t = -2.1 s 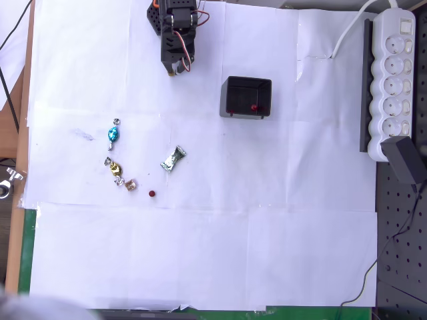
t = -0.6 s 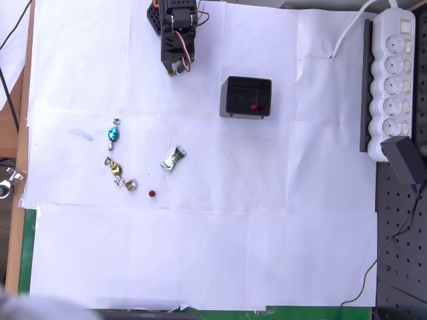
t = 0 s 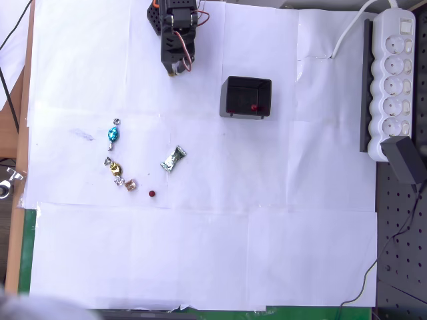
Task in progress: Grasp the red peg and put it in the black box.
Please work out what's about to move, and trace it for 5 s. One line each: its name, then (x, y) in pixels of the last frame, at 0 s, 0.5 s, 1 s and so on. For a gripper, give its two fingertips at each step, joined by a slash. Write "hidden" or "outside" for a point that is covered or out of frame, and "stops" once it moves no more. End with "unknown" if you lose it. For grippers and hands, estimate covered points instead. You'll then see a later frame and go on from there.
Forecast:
black robot gripper: (172, 75)/(177, 74) (172, 109)/(177, 109) (161, 122)/(165, 122) (155, 125)/(160, 125) (155, 136)/(159, 136) (153, 155)/(157, 155) (147, 161)/(152, 161) (144, 160)/(149, 160) (146, 171)/(150, 171) (150, 176)/(158, 177) (150, 179)/(164, 181)

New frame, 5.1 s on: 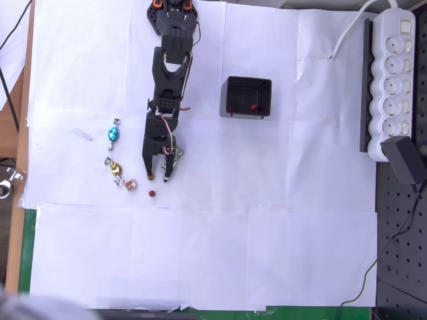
red peg: (152, 193) (152, 193) (152, 193) (152, 193) (152, 193) (152, 193) (152, 193) (151, 193) (149, 193) (149, 187) (159, 168)
black robot gripper: (150, 179)/(165, 182) (149, 182)/(164, 185) (148, 185)/(163, 188) (147, 187)/(164, 190) (146, 189)/(163, 193) (146, 191)/(162, 194) (145, 193)/(161, 196) (145, 194)/(157, 196) (145, 193)/(153, 194) (144, 187)/(153, 188) (154, 167)/(164, 170)

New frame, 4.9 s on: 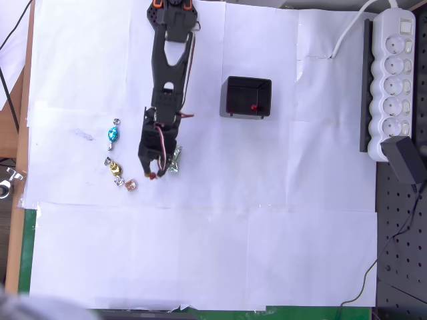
red peg: (153, 176) (184, 137) (238, 93) (254, 97) (251, 103) (248, 107) stops
black robot gripper: (148, 175)/(157, 178) (179, 135)/(189, 138) (232, 92)/(244, 93) (248, 94)/(260, 97) (244, 95)/(289, 93) (240, 94)/(286, 95) (221, 92)/(237, 93) (194, 95)/(200, 94) (173, 96)/(179, 95) (171, 75)/(177, 74) (170, 75)/(176, 73)

